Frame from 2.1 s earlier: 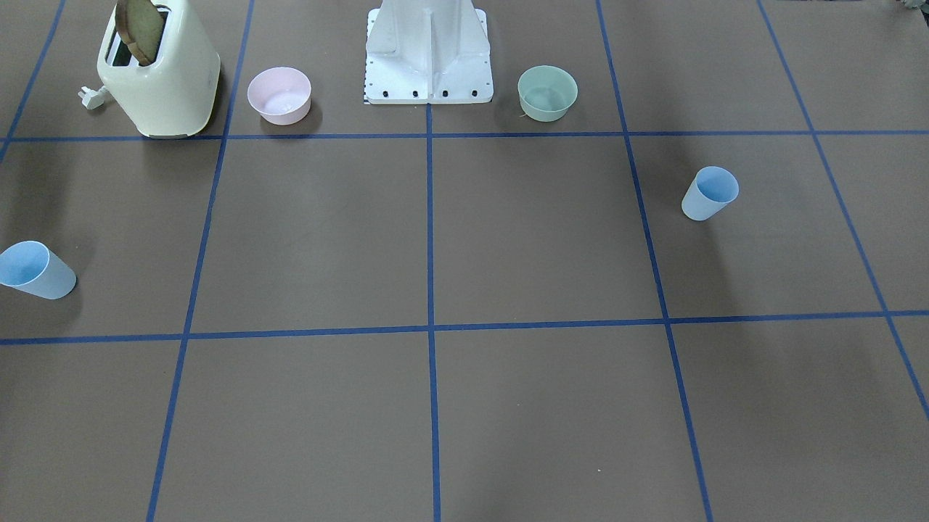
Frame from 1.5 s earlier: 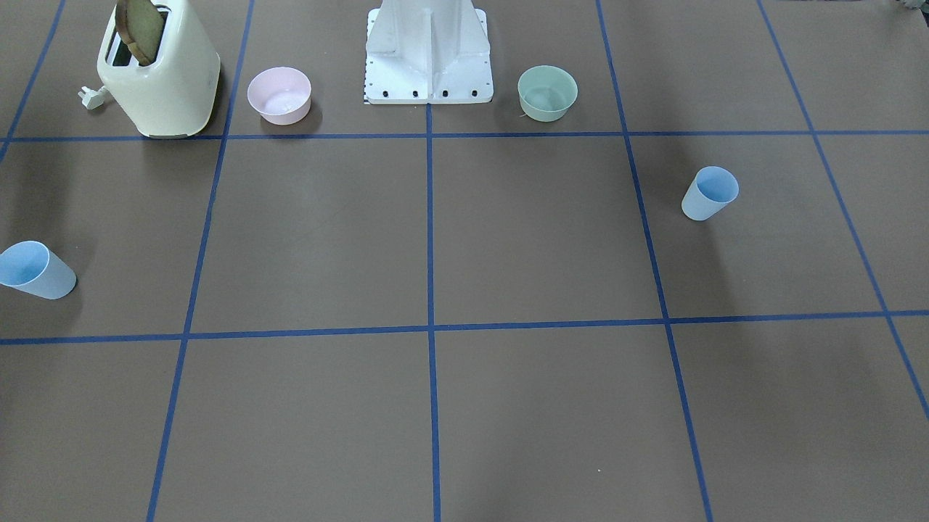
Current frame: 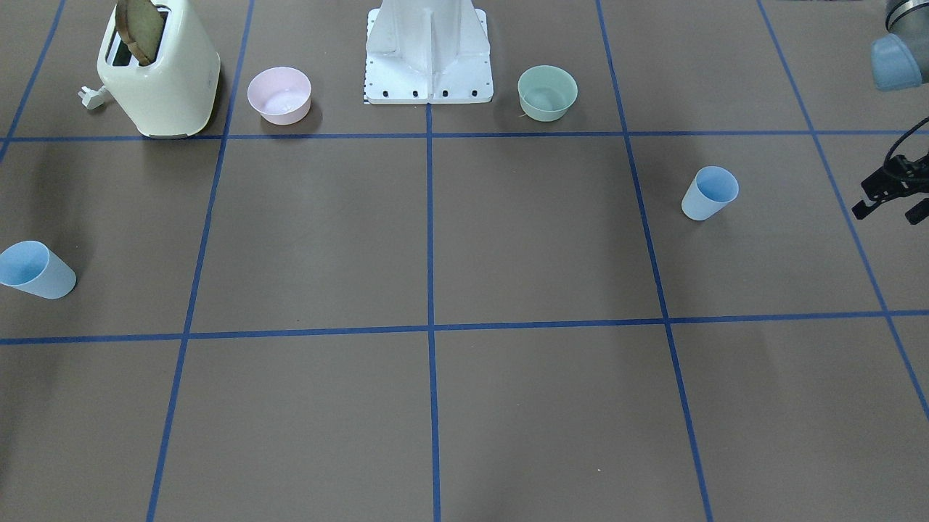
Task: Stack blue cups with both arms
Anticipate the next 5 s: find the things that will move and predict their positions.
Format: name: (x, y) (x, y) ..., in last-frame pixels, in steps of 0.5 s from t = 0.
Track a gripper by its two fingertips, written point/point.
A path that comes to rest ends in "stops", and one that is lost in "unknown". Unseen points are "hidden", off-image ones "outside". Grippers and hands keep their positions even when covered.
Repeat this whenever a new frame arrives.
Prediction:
light blue cup: (710, 193) (710, 193) (710, 193) (710, 193) (710, 193) (710, 193) (710, 192) (710, 191) (696, 187) (665, 181) (619, 175)
robot's left gripper: (911, 220)/(860, 214) (825, 198)/(778, 194) (777, 183)/(731, 181) (775, 188)/(729, 187) (767, 189)/(721, 187) (761, 188)/(715, 186) (751, 191)/(716, 189) (731, 192)/(729, 192) (719, 184)/(717, 184) (688, 183)/(686, 183) (647, 176)/(645, 177)

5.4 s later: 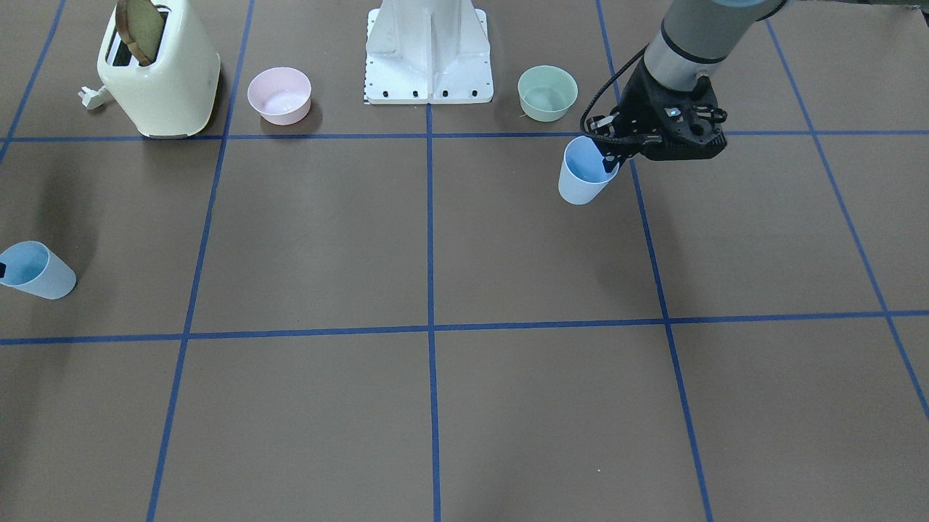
light blue cup: (586, 171) (572, 172) (557, 172) (551, 174) (548, 175) (545, 176) (513, 193) (477, 210) (452, 220) (434, 228) (436, 228)
light blue cup: (36, 270) (36, 270) (36, 270) (37, 272) (37, 275) (38, 277) (52, 279) (80, 282) (114, 286) (140, 289) (140, 289)
robot's left gripper: (611, 169)/(609, 169) (581, 170)/(579, 170) (578, 170)/(576, 170) (578, 170)/(576, 170) (578, 170)/(576, 170) (576, 170)/(574, 170) (538, 189)/(536, 189) (495, 210)/(493, 211) (463, 221)/(461, 221) stops
robot's right gripper: outside (2, 269)/outside (14, 265)/outside (20, 266)/outside (16, 271)/outside (6, 278)/(3, 278) (19, 279)/(17, 280) (47, 285)/(45, 285) (92, 290)/(89, 290) (111, 289)/(109, 289) (111, 289)/(109, 289)

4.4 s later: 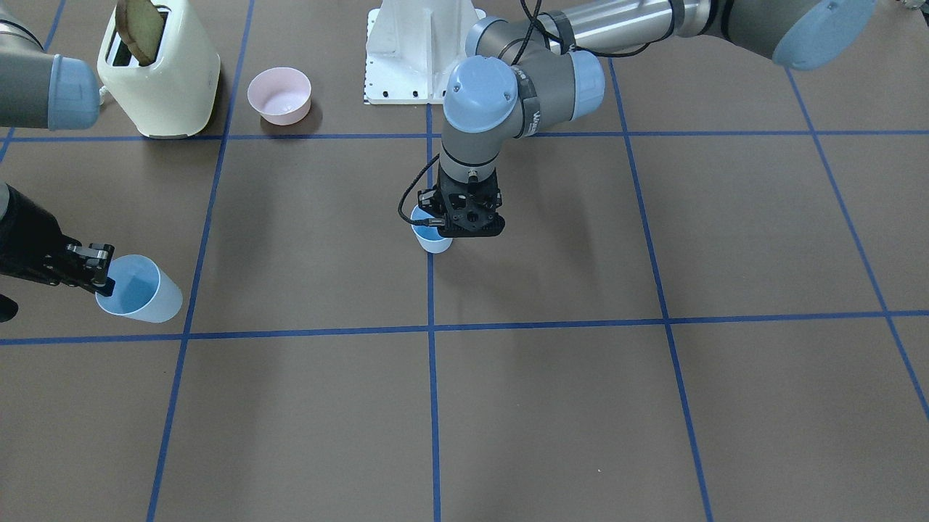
light blue cup: (139, 289) (140, 289) (147, 289) (181, 282) (274, 248) (343, 222) (387, 205) (423, 192) (432, 196) stops
robot's left gripper: (458, 226)/(457, 226) (459, 227)/(457, 227) (466, 224)/(446, 223) (508, 208)/(456, 202) (631, 199)/(573, 188) (762, 206)/(701, 190) (821, 206)/(757, 189) (841, 203)/(777, 186) stops
robot's right gripper: (110, 289)/(108, 289) (111, 289)/(109, 289) (113, 290)/(110, 290) (152, 284)/(149, 284) (251, 249)/(248, 249) (335, 209)/(333, 209) (384, 191)/(382, 190) (400, 188)/(398, 188) (412, 192)/(409, 191) stops

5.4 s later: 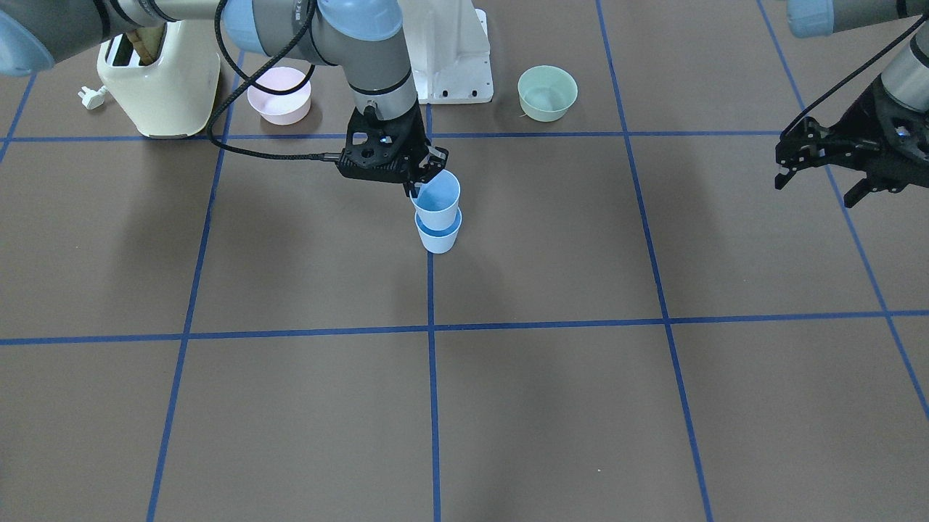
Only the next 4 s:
light blue cup: (437, 200) (437, 207) (438, 214) stops
robot's left gripper: (844, 202)/(779, 186) (843, 203)/(779, 186) (843, 203)/(779, 186) (843, 202)/(779, 186) (866, 202)/(800, 186) outside/(867, 181) outside/(902, 177) outside/(913, 179) outside
robot's right gripper: (413, 194)/(411, 194) (413, 194)/(411, 193) (414, 195)/(411, 194) (432, 198)/(390, 194) (375, 235)/(317, 235) (204, 295)/(135, 300) (13, 346)/outside outside outside

